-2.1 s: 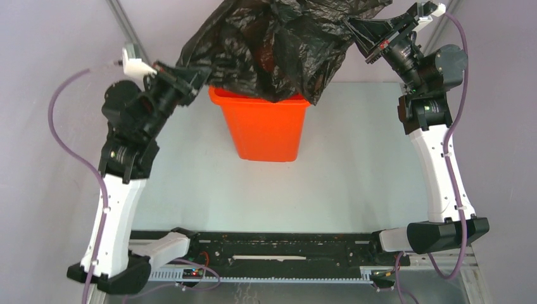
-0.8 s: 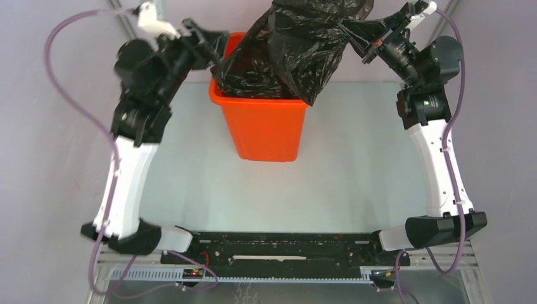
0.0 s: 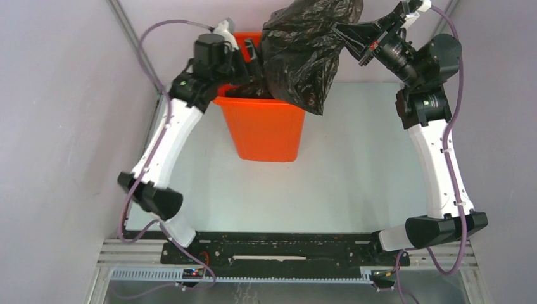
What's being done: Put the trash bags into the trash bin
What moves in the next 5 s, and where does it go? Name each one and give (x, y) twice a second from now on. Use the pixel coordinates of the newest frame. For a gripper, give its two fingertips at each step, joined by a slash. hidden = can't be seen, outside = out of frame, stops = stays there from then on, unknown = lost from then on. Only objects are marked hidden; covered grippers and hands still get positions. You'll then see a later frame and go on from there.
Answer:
black trash bag: (300, 55) (300, 56) (300, 65) (303, 75) (301, 81) stops
orange trash bin: (263, 97) (263, 97) (269, 101) (284, 111) (289, 113) stops
robot's left gripper: (250, 73)/(270, 67) (193, 82)/(213, 72) (220, 94)/(226, 90) (235, 111)/(241, 107) (238, 118)/(246, 109) (204, 113)/(223, 101) (267, 81)/(294, 88) (283, 92)/(303, 99) (281, 91)/(298, 97) (268, 103)/(290, 109) (261, 107)/(282, 112)
robot's right gripper: (334, 26)/(334, 26) (325, 35)/(325, 35) (327, 43)/(327, 43) (323, 50)/(323, 50) (316, 58)/(316, 58) (318, 60)/(318, 60) (315, 60)/(315, 60) stops

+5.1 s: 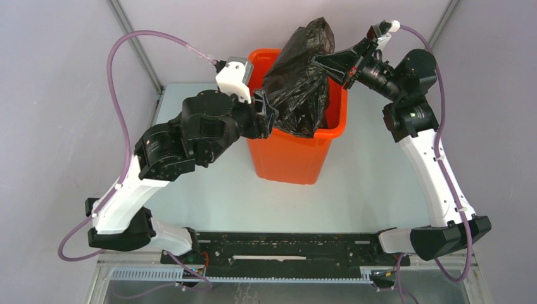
black trash bag: (299, 80) (294, 82) (280, 86) (281, 86) (280, 87) (277, 93) (280, 113) (282, 120) (282, 120) (280, 116) (278, 119)
robot's left gripper: (258, 107)/(277, 111) (274, 107)/(274, 107) (237, 92)/(237, 92) (250, 104)/(250, 104) (242, 104)/(242, 104) (233, 107)/(233, 107) (229, 118)/(229, 118) (230, 129)/(230, 129) (235, 130)/(235, 130) stops
robot's right gripper: (312, 59)/(312, 59) (309, 63)/(308, 65) (311, 98)/(318, 101) (299, 107)/(310, 108) (295, 89)/(318, 90) (309, 100)/(309, 100) (315, 172)/(315, 172) (327, 175)/(340, 173) (285, 98)/(313, 92) (267, 83)/(283, 82) (215, 80)/(225, 78)

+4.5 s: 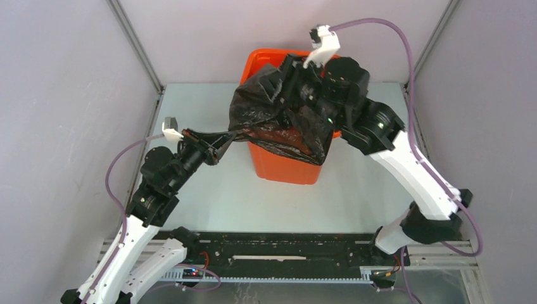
robot's left gripper: (236, 132)/(236, 132) (233, 135)/(233, 135) (229, 138)/(229, 138) (229, 142)/(229, 142) (192, 127)/(204, 126) (261, 85)/(292, 95) (276, 85)/(281, 87) (207, 79)/(207, 79) (198, 107)/(213, 90) (204, 142)/(212, 131) (231, 142)/(235, 135)
robot's right gripper: (261, 78)/(276, 77) (216, 83)/(227, 82) (277, 72)/(295, 70) (289, 129)/(315, 119) (304, 134)/(304, 134) (313, 134)/(313, 134) (325, 133)/(325, 133) (331, 146)/(331, 146) (332, 147)/(332, 147) (324, 148)/(334, 144) (324, 146)/(348, 136)

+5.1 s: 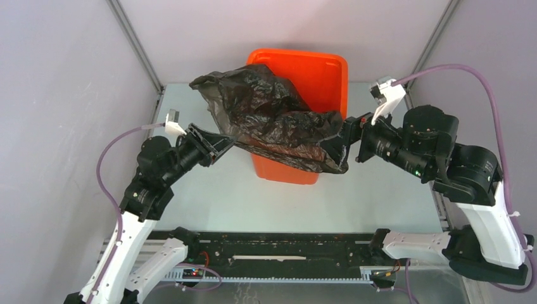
black trash bag: (273, 118) (269, 119) (268, 117) (268, 117) (267, 117) (268, 112) (271, 105) (271, 106) (273, 100) (275, 90) (277, 88)
robot's left gripper: (233, 141)/(236, 137) (239, 142)/(239, 142) (242, 144)/(242, 144) (243, 145)/(243, 145) (243, 145)/(243, 145) (245, 148)/(245, 148) (237, 158)/(244, 150) (194, 133)/(209, 121) (205, 102)/(219, 87) (211, 82)/(216, 76) (222, 87)/(227, 82)
robot's right gripper: (319, 142)/(344, 129) (251, 147)/(274, 123) (257, 141)/(276, 118) (269, 121)/(284, 107) (284, 101)/(292, 95) (312, 73)/(312, 73) (313, 62)/(313, 62) (313, 58)/(313, 58) (327, 55)/(327, 55) (337, 48)/(337, 48) (334, 42)/(334, 42)

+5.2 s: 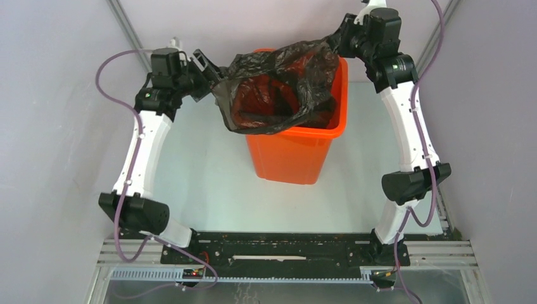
black trash bag: (278, 88) (274, 91) (274, 90) (288, 96) (294, 99) (291, 105) (287, 106) (290, 105) (290, 107) (290, 105) (290, 102)
robot's left gripper: (213, 87)/(227, 75) (198, 95)/(214, 80) (213, 128)/(220, 112) (223, 121)/(229, 103) (231, 120)/(231, 120) (224, 132)/(224, 132) (215, 130)/(226, 119) (189, 134)/(206, 122) (201, 95)/(224, 92) (216, 93)/(231, 94) (226, 79)/(226, 79)
robot's right gripper: (328, 40)/(334, 40) (319, 66)/(344, 71) (302, 102)/(329, 103) (340, 128)/(351, 129) (356, 139)/(357, 139) (357, 141)/(357, 141) (345, 135)/(359, 138) (359, 119)/(384, 121) (342, 86)/(359, 89) (341, 75)/(348, 77) (346, 68)/(346, 68)

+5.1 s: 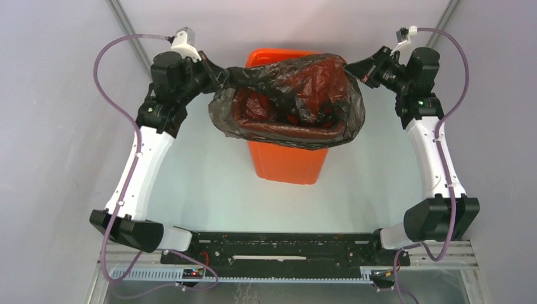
black trash bag: (289, 101) (289, 92) (290, 88) (290, 94) (292, 94) (293, 94) (294, 93) (296, 94) (297, 97) (294, 102) (294, 104)
robot's left gripper: (228, 71)/(228, 71) (231, 49)/(231, 49) (241, 50)/(241, 50) (239, 79)/(239, 79) (233, 88)/(233, 88) (204, 105)/(215, 92) (216, 115)/(221, 97) (231, 121)/(231, 104) (244, 118)/(244, 118) (250, 130)/(250, 130) (251, 138)/(252, 136)
robot's right gripper: (345, 67)/(345, 67) (347, 60)/(347, 60) (343, 61)/(343, 61) (338, 75)/(338, 75) (340, 81)/(340, 81) (345, 94)/(359, 105) (363, 98)/(379, 112) (369, 90)/(381, 104) (354, 112)/(357, 116) (345, 126)/(345, 126) (346, 130)/(353, 135)

